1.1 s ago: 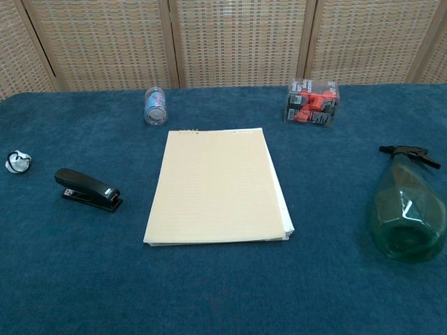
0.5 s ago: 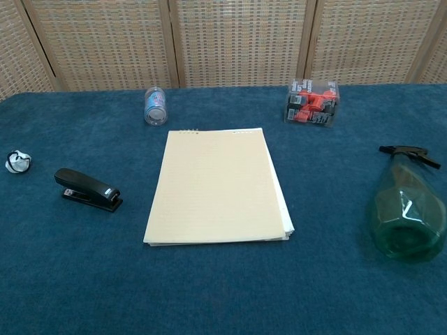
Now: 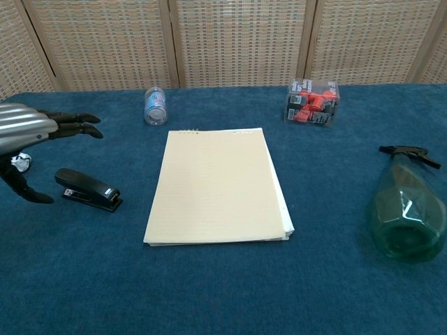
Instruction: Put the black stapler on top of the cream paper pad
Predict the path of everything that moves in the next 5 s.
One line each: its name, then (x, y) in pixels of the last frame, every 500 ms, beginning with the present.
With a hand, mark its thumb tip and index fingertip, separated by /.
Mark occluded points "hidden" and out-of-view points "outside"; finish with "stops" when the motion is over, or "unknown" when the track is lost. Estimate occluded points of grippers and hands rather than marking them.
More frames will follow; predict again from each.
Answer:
black stapler: (88, 190) (88, 190) (88, 190) (87, 189) (83, 189) (89, 162) (153, 141) (204, 154) (206, 165) stops
silver and black robot hand: (52, 201)/(102, 137) (82, 203)/(118, 166) (89, 209)/(116, 182) (93, 207)/(111, 185) (94, 205)/(103, 184) (103, 180)/(110, 156) (166, 158)/(171, 135) (216, 171)/(224, 148) (213, 176)/(238, 138) (149, 150)/(186, 78) (62, 125)/(88, 37)

